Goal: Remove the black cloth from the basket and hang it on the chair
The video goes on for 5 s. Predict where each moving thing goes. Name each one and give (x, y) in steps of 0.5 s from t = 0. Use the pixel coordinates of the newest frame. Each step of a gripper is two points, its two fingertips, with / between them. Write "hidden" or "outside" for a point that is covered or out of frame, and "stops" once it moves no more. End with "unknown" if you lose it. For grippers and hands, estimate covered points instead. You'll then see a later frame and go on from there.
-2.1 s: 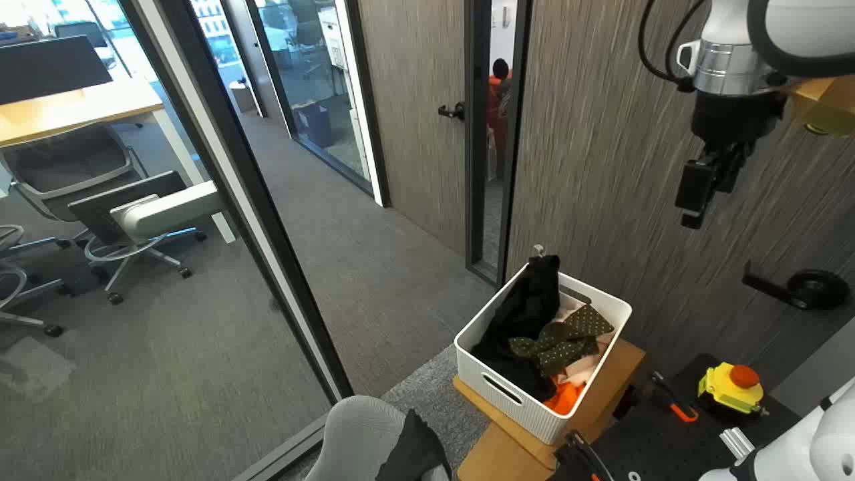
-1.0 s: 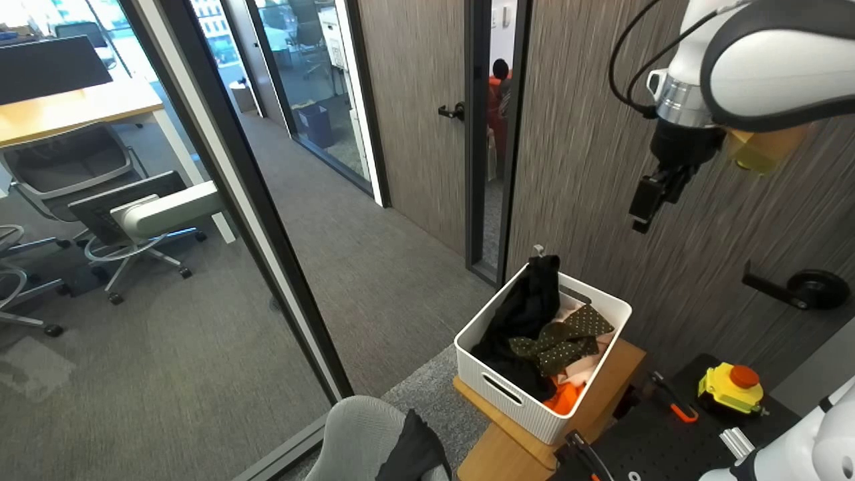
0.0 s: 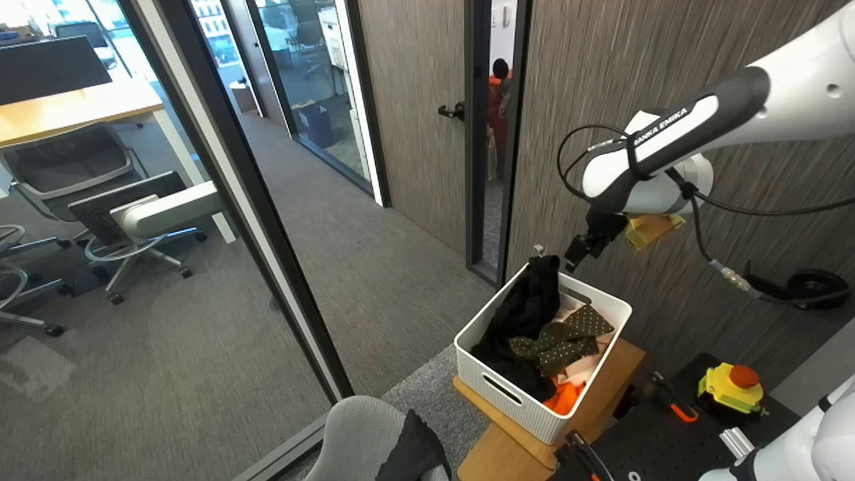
gripper: (593, 256)/(571, 270) (568, 268)/(548, 280) (562, 282)/(543, 294) (557, 286)/(538, 297) (553, 286)/(534, 296) (547, 285)/(528, 295) (547, 285)/(527, 294) (544, 285)/(530, 291) (539, 289)/(536, 290) (534, 291)/(532, 292) (510, 277)/(509, 278)

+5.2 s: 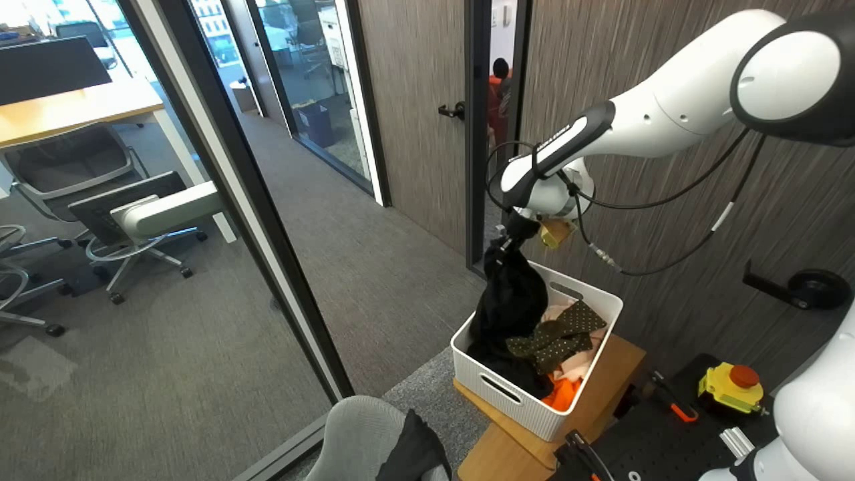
black cloth: (508, 322) (490, 302) (464, 283) (423, 260) (383, 237) (370, 241) (366, 273) (365, 317) (365, 363) (371, 408) (382, 417)
gripper: (499, 268)/(497, 269) (470, 241)/(469, 243) (432, 217)/(432, 219) (391, 181)/(392, 184) (352, 138)/(354, 141) (338, 133)/(340, 136) (330, 203)/(333, 205) (319, 260)/(322, 262) (304, 333)/(309, 335) (313, 422)/(318, 424) (332, 452)/(336, 453)

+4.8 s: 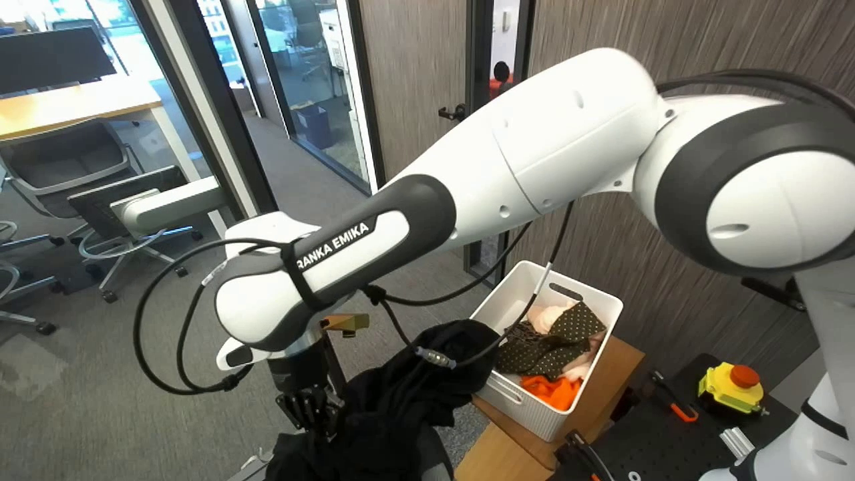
black cloth: (378, 416) (386, 418) (391, 417) (394, 414) stops
gripper: (325, 446)/(329, 447) (341, 457)/(344, 458) (347, 467)/(349, 469) (339, 455)/(347, 459) (326, 382)/(346, 394) (354, 290)/(373, 305) (401, 293)/(417, 309) (427, 324)/(440, 343) (436, 331)/(448, 354) (441, 341)/(453, 363) (442, 351)/(448, 362)

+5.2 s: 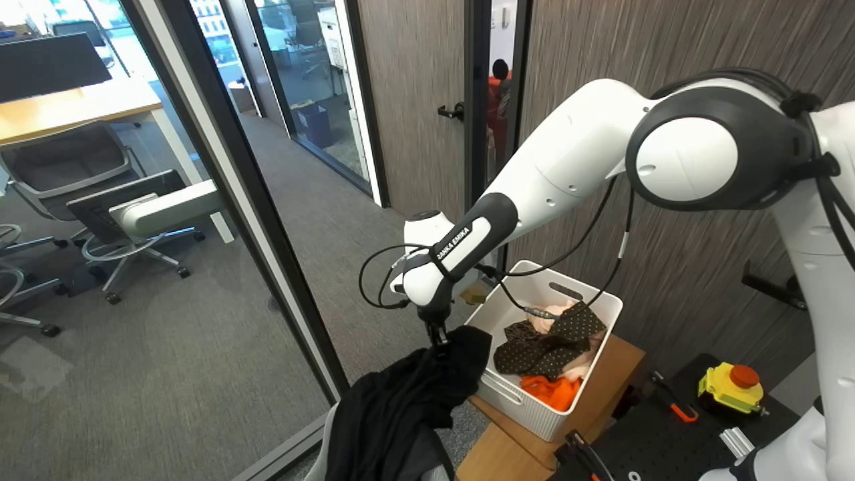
black cloth: (398, 413) (393, 415) (388, 416) (388, 419) (391, 424) (391, 426) (388, 434) stops
gripper: (437, 354)/(440, 360) (418, 362)/(419, 364) (400, 366)/(402, 368) (407, 369)/(409, 371) (425, 382)/(426, 383) (422, 381)/(427, 384) (411, 354)/(425, 364) (412, 293)/(424, 308) (440, 240)/(444, 262) (487, 214)/(481, 239) (549, 196)/(533, 226)

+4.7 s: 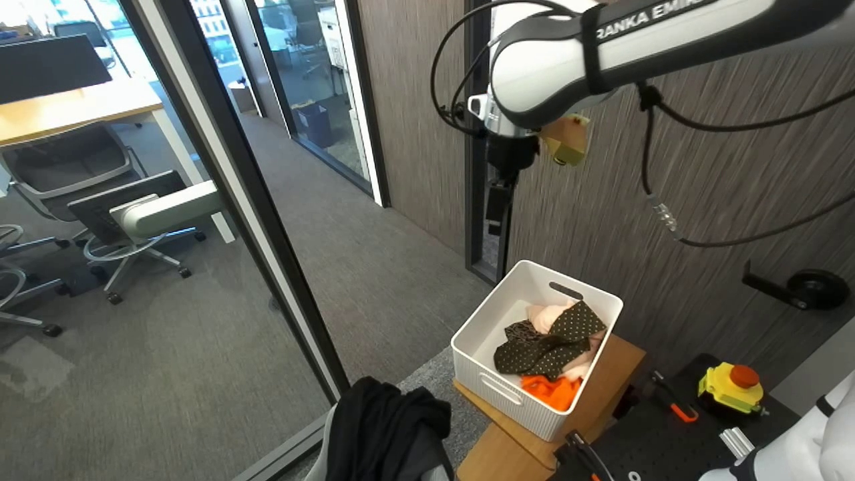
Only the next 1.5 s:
gripper: (505, 206)/(495, 232) (571, 194)/(554, 225) (604, 207)/(588, 236) (613, 218)/(597, 246)

